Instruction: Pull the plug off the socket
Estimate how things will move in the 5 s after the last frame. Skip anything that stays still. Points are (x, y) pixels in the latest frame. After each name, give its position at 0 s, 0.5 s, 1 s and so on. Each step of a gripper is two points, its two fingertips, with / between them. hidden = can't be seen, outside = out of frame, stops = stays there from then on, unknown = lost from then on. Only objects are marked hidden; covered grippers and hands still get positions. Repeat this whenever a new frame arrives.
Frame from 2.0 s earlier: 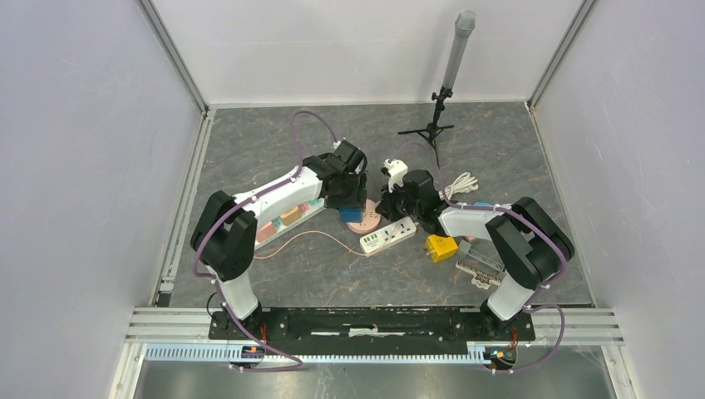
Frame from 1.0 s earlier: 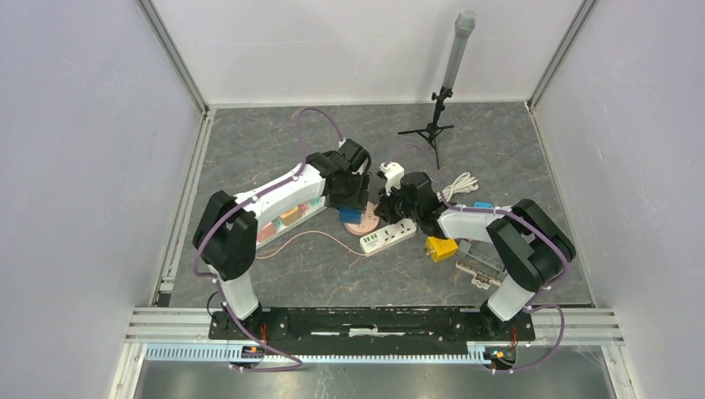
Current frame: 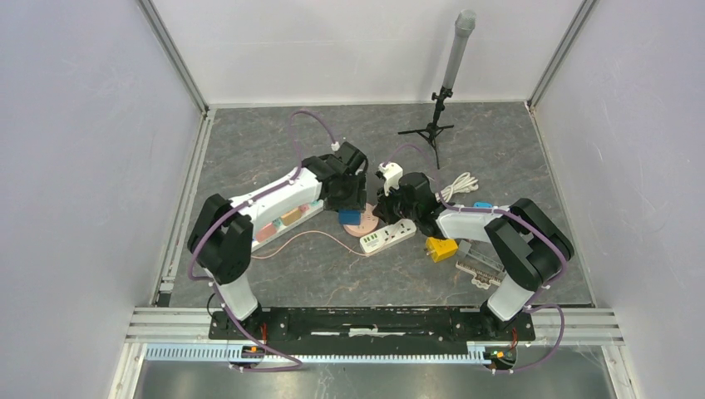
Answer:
blue cube adapter: (349, 214) (348, 213) (347, 212) (346, 211) (347, 209) (347, 208) (348, 206) (346, 205) (349, 198) (351, 191) (371, 172)
robot's left gripper: (343, 210)/(364, 211) (342, 212)/(363, 212) (341, 209)/(362, 207) (342, 210)/(363, 209) (340, 206)/(361, 204) (338, 203)/(359, 202) (341, 204)/(362, 202) (339, 203)/(360, 202) (348, 202)/(369, 202) (343, 191)/(363, 188) (355, 173)/(374, 170)
robot's right gripper: (376, 213)/(377, 213) (375, 213)/(376, 212) (376, 212)/(377, 211) (375, 211)/(377, 210) (375, 210)/(377, 209) (375, 207)/(376, 206) (377, 205)/(378, 204) (376, 205)/(377, 204) (379, 203)/(381, 202) (380, 201)/(382, 199) (397, 205)/(411, 199)

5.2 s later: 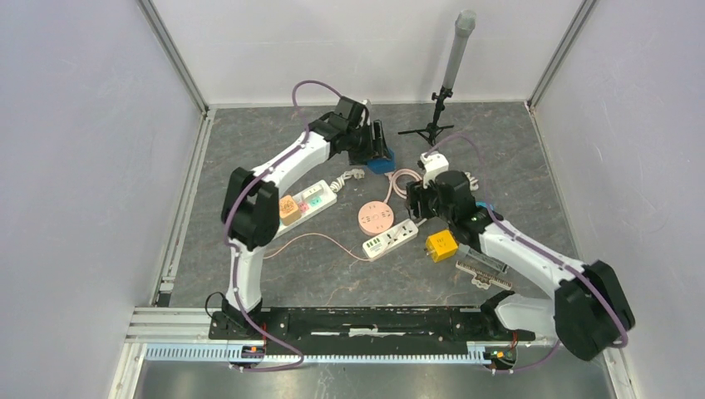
blue cube adapter: (381, 162) (377, 149) (367, 147) (357, 152) stops
robot's left gripper: (373, 163)/(391, 159) (374, 144)/(391, 139) (361, 155)/(382, 147) (337, 132)/(364, 126) (279, 170)/(309, 161) (258, 203)/(288, 193) (257, 207)/(287, 197) (260, 209)/(290, 198) (274, 213)/(303, 204) (274, 211)/(304, 202) (275, 197)/(305, 187)
robot's right gripper: (406, 202)/(425, 195) (415, 223)/(437, 216) (414, 221)/(439, 215) (408, 221)/(434, 213) (346, 214)/(369, 203) (308, 187)/(334, 190) (309, 185)/(325, 193) (315, 178)/(329, 187) (328, 190)/(331, 192) (315, 192)/(329, 201) (320, 198)/(321, 198)

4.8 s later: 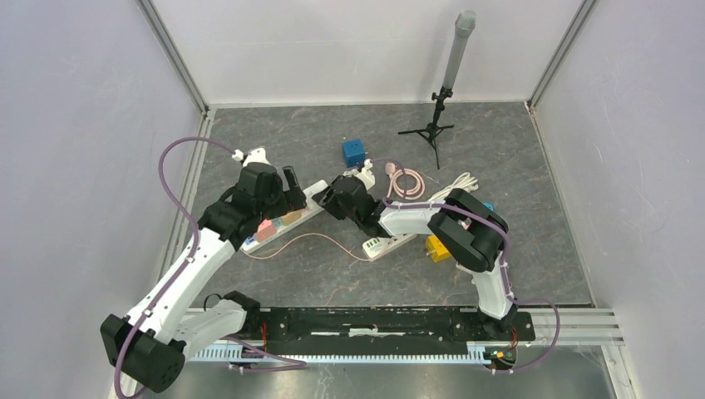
long white power strip with coloured outlets: (286, 217) (296, 219) (305, 222) stops
flat white plug adapter: (318, 191) (329, 192) (338, 194) (338, 194) (336, 194) (334, 190) (349, 174) (335, 172) (315, 179) (306, 187) (306, 187)
orange cube adapter: (290, 213) (299, 214) (310, 215) stops
flat pink plug adapter: (261, 225) (268, 222) (278, 223) (279, 224) (279, 224) (279, 224) (278, 223) (278, 222) (279, 223) stops
light pink cube adapter: (264, 230) (273, 231) (284, 233) stops
robot's left gripper: (273, 205)/(303, 195) (287, 201)/(313, 194) (304, 208)/(316, 205) (305, 209)/(316, 207) (305, 206)/(315, 204) (305, 206)/(315, 204) (298, 204)/(314, 201) (267, 187)/(299, 178) (261, 207)/(293, 199) (252, 209)/(283, 198) (248, 217)/(279, 204)
robot's right gripper: (315, 196)/(322, 202) (336, 201)/(336, 201) (340, 203)/(340, 204) (340, 204)/(341, 204) (339, 204)/(340, 205) (333, 196)/(334, 197) (355, 174)/(356, 174) (330, 166)/(331, 166) (321, 179)/(325, 179) (321, 181)/(333, 178) (297, 207)/(320, 191)

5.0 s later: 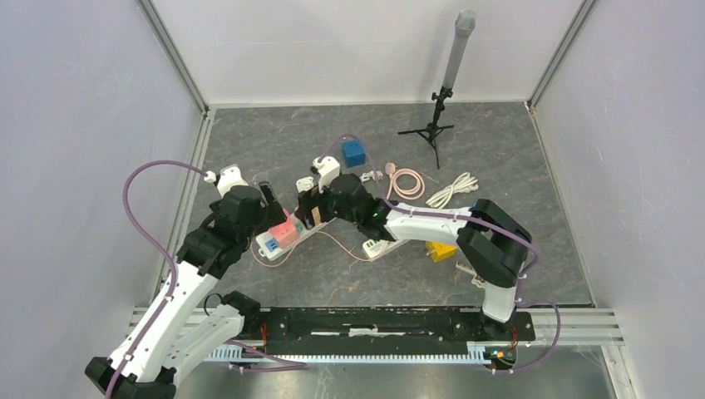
orange cube adapter: (311, 214) (308, 214) hidden hidden hidden (323, 203) stops
flat pink plug adapter: (281, 227) (281, 220) (285, 216) (290, 211) (293, 207) (293, 206) (293, 207) stops
light pink cube adapter: (285, 234) (285, 231) (289, 227) (294, 222) stops
robot's left gripper: (248, 219)/(279, 206) (249, 225)/(275, 212) (241, 230)/(266, 216) (255, 233)/(272, 222) (267, 235)/(283, 224) (274, 240)/(286, 231) (277, 239)/(286, 231) (277, 240)/(285, 233) (275, 242)/(283, 235) stops
robot's right gripper: (298, 211)/(321, 195) (307, 226)/(327, 210) (302, 217)/(318, 206) (317, 207)/(334, 198) stops

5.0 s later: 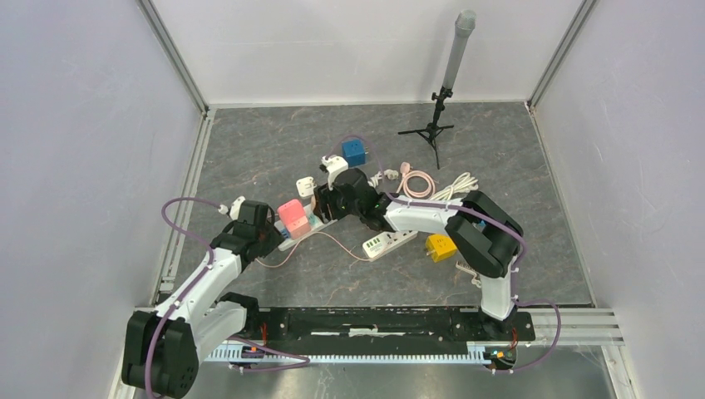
orange cube adapter: (322, 203) (321, 204) hidden hidden (320, 203) (325, 197) (351, 225) stops
robot's left gripper: (273, 244)/(281, 237) (274, 244)/(281, 237) (273, 244)/(281, 237) (273, 244)/(280, 237) (273, 244)/(281, 237) (273, 243)/(281, 237) (253, 232)/(268, 219) (246, 227)/(269, 209) (250, 223)/(270, 209) (254, 225)/(273, 210) (257, 225)/(272, 210)
robot's right gripper: (315, 211)/(330, 202) (315, 212)/(330, 202) (314, 213)/(329, 202) (315, 210)/(330, 201) (314, 212)/(329, 202) (318, 199)/(332, 190) (346, 230)/(361, 221) (343, 232)/(363, 218) (309, 216)/(323, 197) (286, 217)/(292, 198) (288, 220)/(288, 210)

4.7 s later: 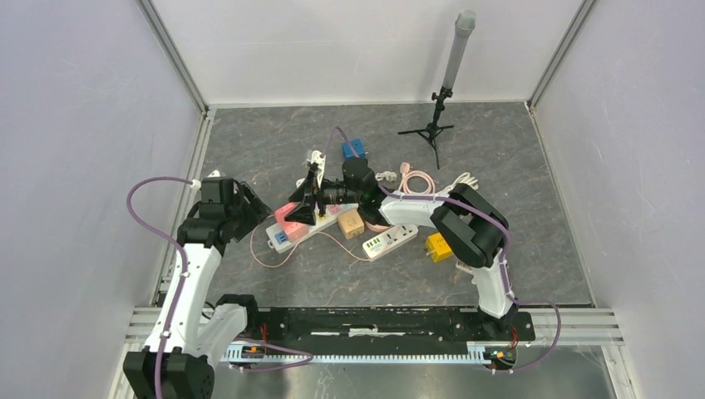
flat pink plug adapter: (289, 215) (289, 222) (290, 226) (291, 227) (292, 228) (293, 228) (293, 229) (293, 230) (293, 222) (294, 207) (304, 187)
robot's left gripper: (253, 225)/(271, 210) (264, 225)/(277, 213) (277, 221)/(286, 214) (281, 225)/(286, 220) (283, 226)/(285, 224) (287, 227)/(288, 226) (274, 230)/(282, 224) (278, 233)/(282, 228) (280, 228)/(283, 225) (280, 228)/(283, 225) (268, 221)/(279, 209)
robot's right gripper: (285, 219)/(288, 202) (290, 220)/(290, 211) (298, 208)/(310, 200) (294, 227)/(305, 232) (296, 216)/(304, 224) (292, 222)/(300, 230) (297, 232)/(297, 232) (299, 234)/(300, 234) (299, 230)/(300, 230) (298, 212)/(298, 212) (311, 193)/(311, 193)

